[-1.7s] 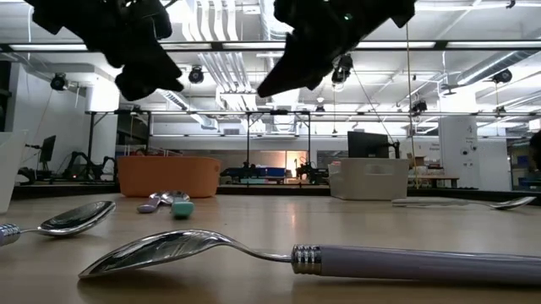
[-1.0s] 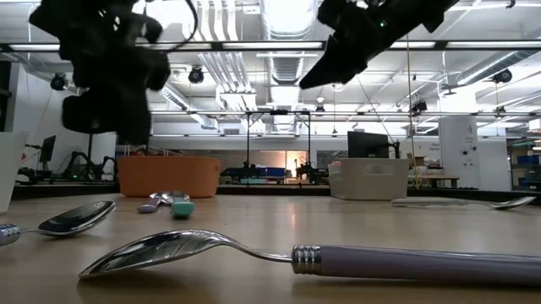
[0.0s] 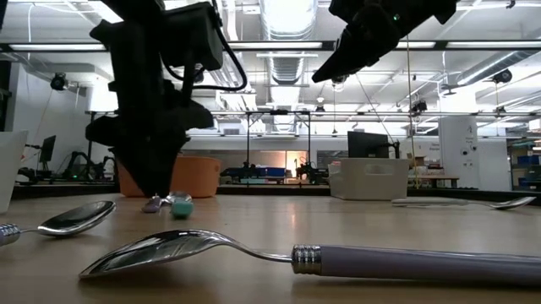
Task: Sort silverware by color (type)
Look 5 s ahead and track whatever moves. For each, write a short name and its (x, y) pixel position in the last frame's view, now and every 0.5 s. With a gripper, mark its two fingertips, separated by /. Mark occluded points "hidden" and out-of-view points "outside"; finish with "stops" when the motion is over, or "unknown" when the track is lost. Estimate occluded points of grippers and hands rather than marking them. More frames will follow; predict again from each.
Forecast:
purple-handled spoon: (155, 203) (142, 202) (132, 201) (123, 202) (128, 195) (108, 121) (81, 53) hidden hidden hidden hidden
robot's left gripper: (152, 196)/(163, 196) (127, 198)/(136, 200) (128, 203)/(138, 206) (130, 212)/(137, 214) (139, 206)/(141, 206) (141, 156)/(144, 155) (30, 36)/(32, 32) outside outside outside outside
robot's right gripper: (313, 80)/(313, 80) (313, 81)/(313, 82) (313, 82)/(313, 83) (313, 82)/(313, 83) (313, 82)/(313, 83) (313, 82)/(313, 83) (312, 85)/(312, 85) (304, 91)/(304, 91) (302, 88)/(302, 88) stops

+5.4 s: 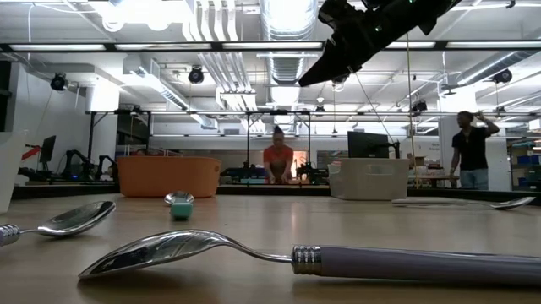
robot's left gripper: outside outside outside outside (159, 1)/outside outside (222, 41)/(222, 42) (221, 61)/(222, 62) stops
robot's right gripper: (299, 84)/(299, 84) (300, 84)/(300, 85) (300, 84)/(300, 84) (300, 84)/(300, 84) (309, 93)/(310, 94) (324, 82)/(325, 85) (372, 116)/(374, 118) (423, 143)/(424, 143) (399, 161)/(404, 161) (385, 188)/(387, 188) (391, 174)/(393, 174)

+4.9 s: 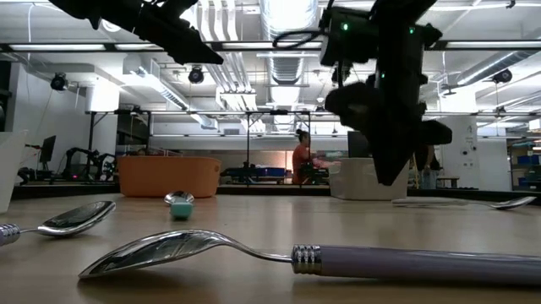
grey-handled spoon: (463, 203) (463, 203) (463, 203) (452, 202) (443, 201) (449, 201) (485, 203) (485, 203) (485, 203) (479, 203) (445, 202)
robot's left gripper: (220, 60)/(222, 62) (220, 60)/(222, 62) (220, 60)/(222, 62) (220, 60)/(222, 62) (220, 59)/(222, 61) (220, 60)/(222, 61) (221, 59)/(222, 61) (255, 38)/(256, 33) (297, 75)/(300, 70) (307, 84)/(310, 80) (309, 83)/(312, 78)
robot's right gripper: (385, 184)/(387, 184) (480, 169)/(481, 168) (532, 197)/(532, 196) (490, 209)/(491, 209) (422, 190)/(424, 190) (411, 210)/(413, 209) (426, 183)/(427, 183) (397, 107)/(398, 107) (476, 154)/(477, 153) (498, 202)/(499, 202) (440, 206)/(441, 207)

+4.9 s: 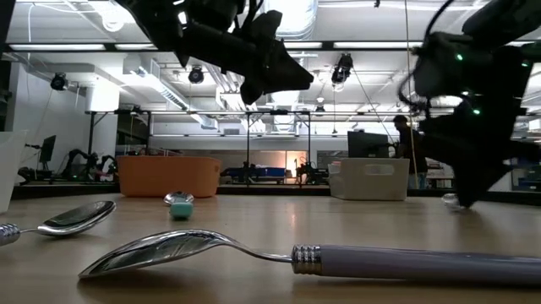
grey-handled spoon: (456, 203) (425, 200) stops
robot's left gripper: (308, 84)/(311, 79) (308, 88)/(310, 83) (320, 86)/(323, 80) (372, 121)/(377, 118) (396, 156)/(402, 155) (402, 160)/(414, 159) (395, 192)/(413, 194) (391, 208)/(408, 211) (377, 222)/(387, 225) (368, 220)/(378, 223) (376, 202)/(388, 206)
robot's right gripper: (468, 209)/(469, 209) (379, 172)/(380, 173) (373, 100)/(374, 101) (385, 72)/(385, 73) (395, 68)/(395, 68) (394, 69)/(394, 69) (394, 68)/(394, 69) (394, 68)/(394, 69) (394, 68)/(394, 69) stops

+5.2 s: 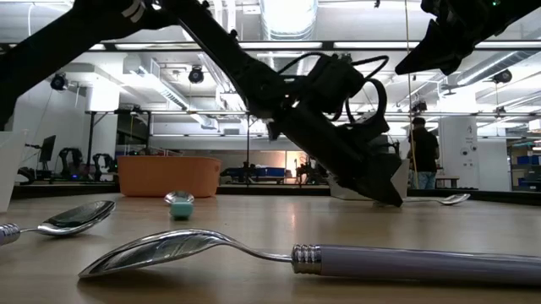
grey-handled spoon: (422, 200) (416, 200) (402, 200) (385, 199) (366, 199) (369, 200) (327, 166) (285, 131) (239, 108) (182, 129) (164, 142)
robot's left gripper: (384, 195)/(395, 199) (399, 185)/(411, 188) (366, 220)/(369, 222) (329, 212)/(330, 214) (321, 206)/(322, 209) (361, 196)/(365, 198) (359, 207)/(359, 207) (312, 153)/(312, 153) (236, 106)/(236, 106) (175, 131)/(175, 131) (170, 141)/(169, 141)
robot's right gripper: (396, 72)/(396, 73) (396, 72)/(396, 73) (396, 73)/(396, 73) (396, 73)/(396, 74) (396, 73)/(396, 74) (397, 74)/(397, 74) (397, 74)/(397, 75) (398, 76)/(398, 77) (373, 69)/(373, 69) (330, 68)/(330, 68) (320, 83)/(321, 83)

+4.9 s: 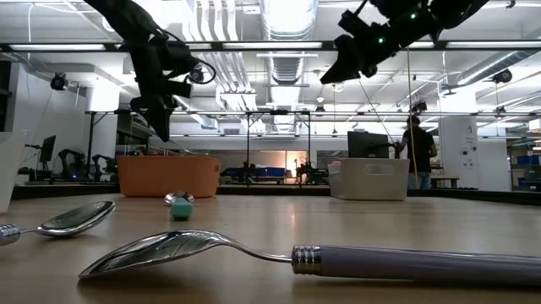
robot's left gripper: (166, 141)/(165, 141) (170, 147)/(170, 147) (165, 163)/(165, 163) (171, 173)/(171, 173) (171, 179)/(171, 179) (180, 172)/(180, 172) (219, 120)/(220, 118) (236, 96)/(236, 93) (248, 84)/(247, 79) (234, 89)/(233, 82) (178, 132)/(180, 125)
robot's right gripper: (320, 82)/(321, 82) (315, 88)/(316, 88) (307, 101)/(308, 101) (307, 104)/(307, 104) (307, 105)/(308, 104) (303, 103)/(303, 103) (296, 116)/(297, 117) (346, 133)/(347, 134) (422, 124)/(423, 125) (442, 123)/(442, 124) (422, 127)/(423, 127)

